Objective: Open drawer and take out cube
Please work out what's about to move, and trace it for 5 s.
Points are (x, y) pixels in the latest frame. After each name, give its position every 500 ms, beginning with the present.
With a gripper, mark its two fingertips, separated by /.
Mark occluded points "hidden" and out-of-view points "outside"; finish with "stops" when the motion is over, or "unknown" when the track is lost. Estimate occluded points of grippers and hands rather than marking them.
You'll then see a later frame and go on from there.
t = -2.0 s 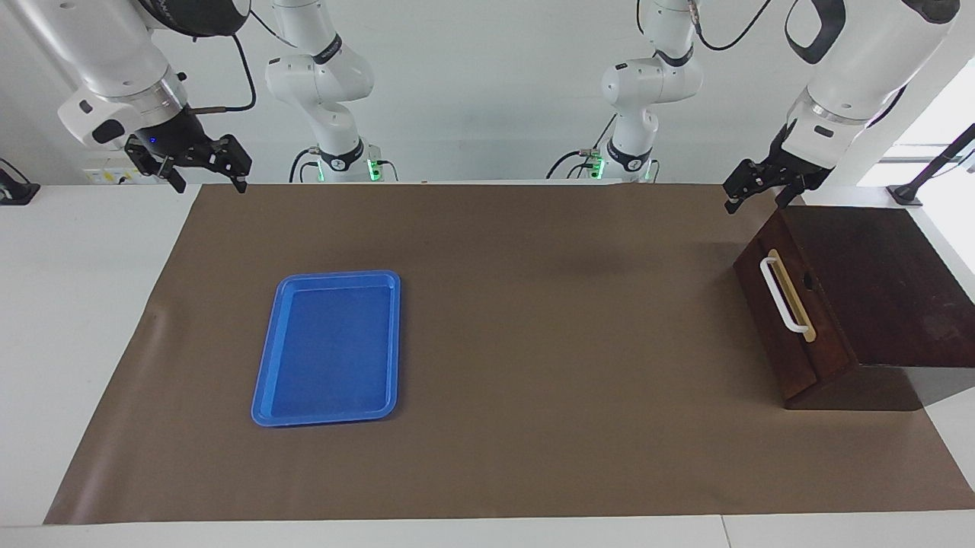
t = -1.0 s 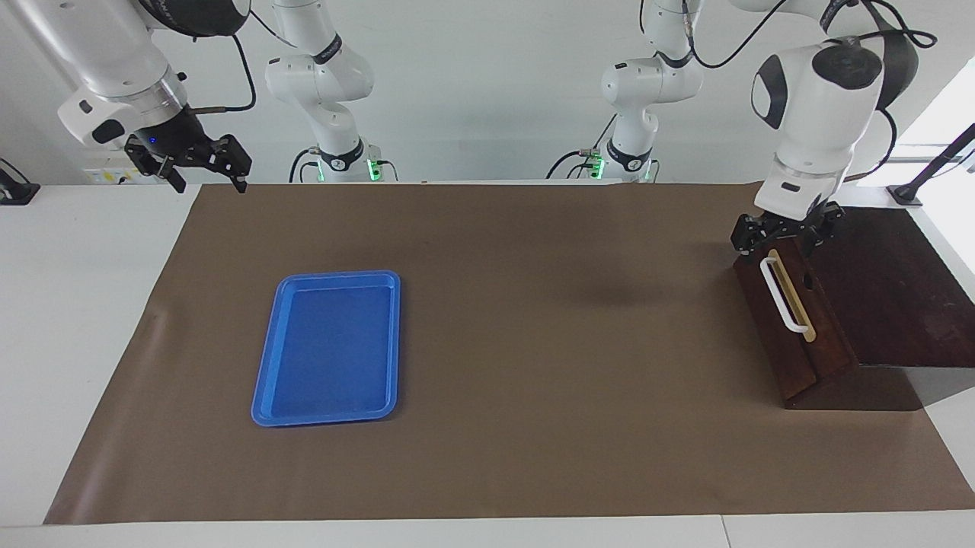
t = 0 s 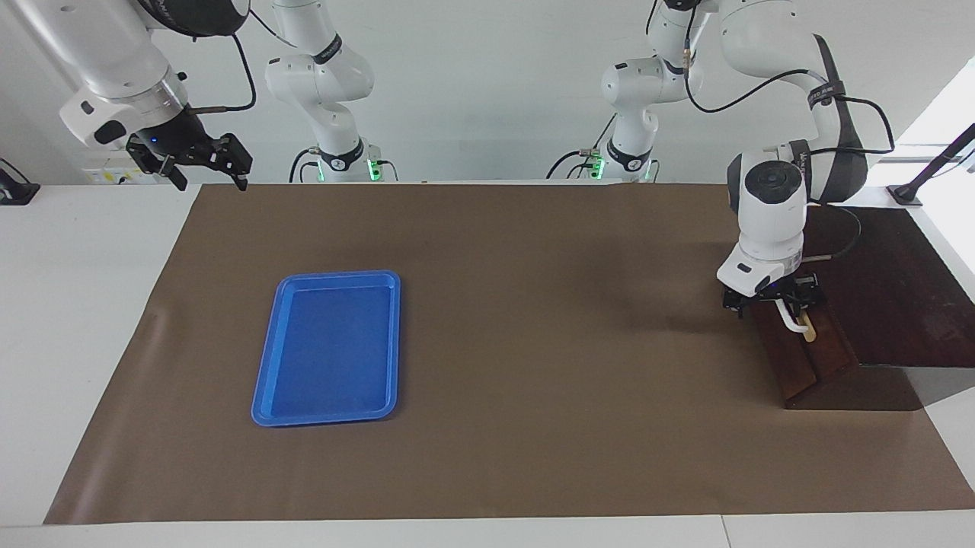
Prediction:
yellow cube: hidden (786, 280) (748, 279) (745, 280) (743, 280) (743, 280) (743, 280) (743, 280) (748, 272) (677, 265) (592, 261)
wooden drawer with white handle: (855, 301) (823, 301) (785, 301) stops
robot's left gripper: (745, 316)/(797, 313) (706, 325)/(754, 316) (661, 325)/(707, 316) (667, 312)/(712, 299) (771, 295)/(793, 261) (783, 308)/(768, 270) (772, 295)/(757, 258) (762, 297)/(747, 262) (770, 285)/(758, 262) (697, 275)/(683, 253) (608, 271)/(597, 250)
robot's right gripper: (185, 186)/(242, 186) (195, 185)/(251, 184) (222, 185)/(277, 180) (244, 187)/(300, 176) (273, 188)/(325, 165) (312, 207)/(353, 174) (348, 231)/(373, 191) (388, 251)/(395, 212) (422, 263)/(423, 227) (453, 267)/(453, 232) (504, 262)/(500, 228)

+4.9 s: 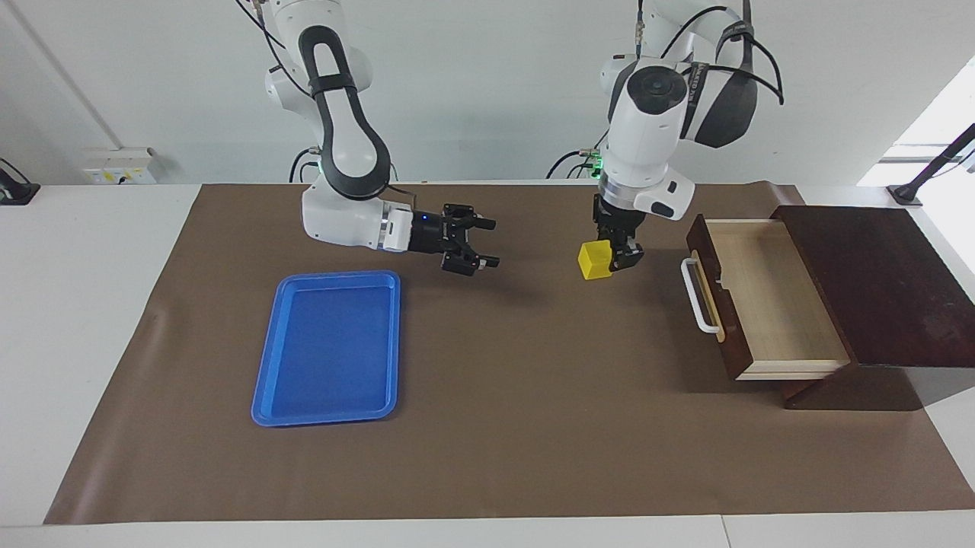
yellow cube: (596, 260) (572, 262) (561, 257) (556, 255) (553, 252) (553, 251) (552, 250) (551, 250) (554, 260) (502, 279) (441, 299)
robot's left gripper: (615, 270)/(603, 248) (590, 272)/(580, 251) (578, 267)/(568, 247) (572, 264)/(562, 244) (570, 263)/(561, 243) (570, 263)/(561, 243) (569, 263)/(560, 243) (568, 264)/(560, 244) (590, 273)/(575, 238) (630, 277)/(615, 240) (703, 310)/(689, 274)
robot's right gripper: (500, 261)/(496, 227) (525, 270)/(519, 236) (544, 271)/(537, 239) (549, 271)/(543, 239) (551, 272)/(545, 241) (558, 274)/(553, 244) (564, 269)/(560, 246) (564, 269)/(561, 249) (564, 269)/(561, 252) (551, 280)/(549, 262) (458, 309)/(458, 289)

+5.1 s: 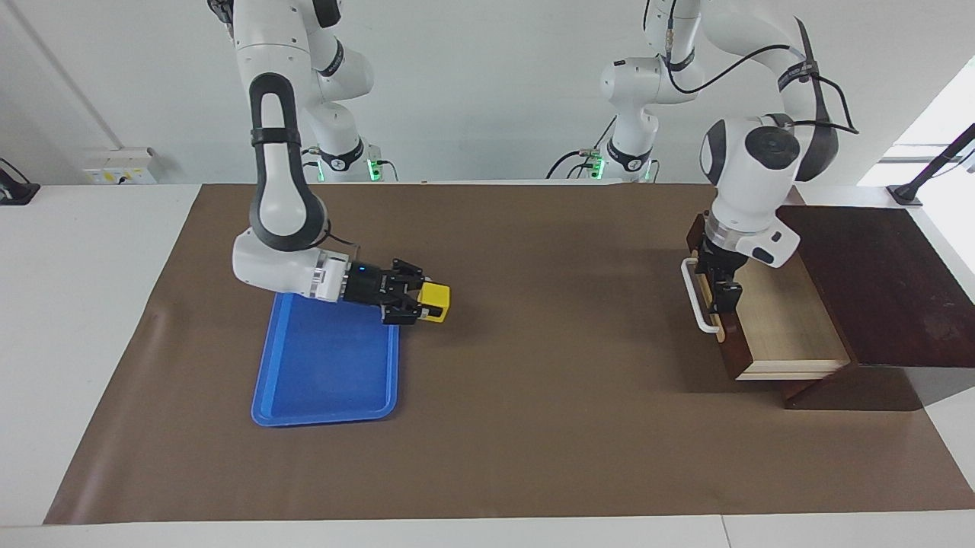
yellow cube: (433, 301) (378, 306) (350, 312) (338, 319) (331, 324) stops
wooden drawer with white handle: (782, 301) (839, 300) (856, 301) stops
robot's left gripper: (714, 311)/(701, 275) (795, 308)/(784, 273) (796, 292)/(796, 256) (742, 230)/(776, 205) (717, 211)/(760, 196) (716, 215)/(761, 202) (713, 222)/(758, 211) (717, 220)/(762, 208) (721, 214)/(768, 205) (724, 214)/(773, 207) (724, 215)/(774, 211)
robot's right gripper: (442, 312)/(443, 291) (376, 318)/(380, 296) (357, 321)/(362, 300) (343, 333)/(349, 313) (336, 337)/(345, 308) (334, 339)/(344, 306) (324, 306)/(334, 265) (281, 279)/(305, 234) (244, 216)/(286, 179) (204, 189)/(261, 172) (203, 149)/(258, 146)

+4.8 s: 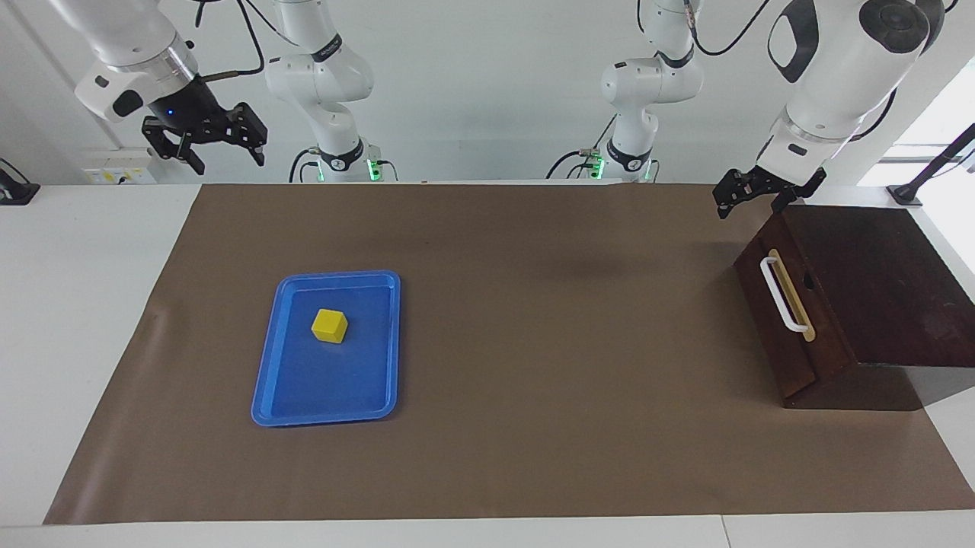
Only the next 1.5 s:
robot's right gripper: (204, 170)/(259, 162) (188, 148)/(245, 149) (193, 185)/(249, 186) (196, 192)/(251, 193)

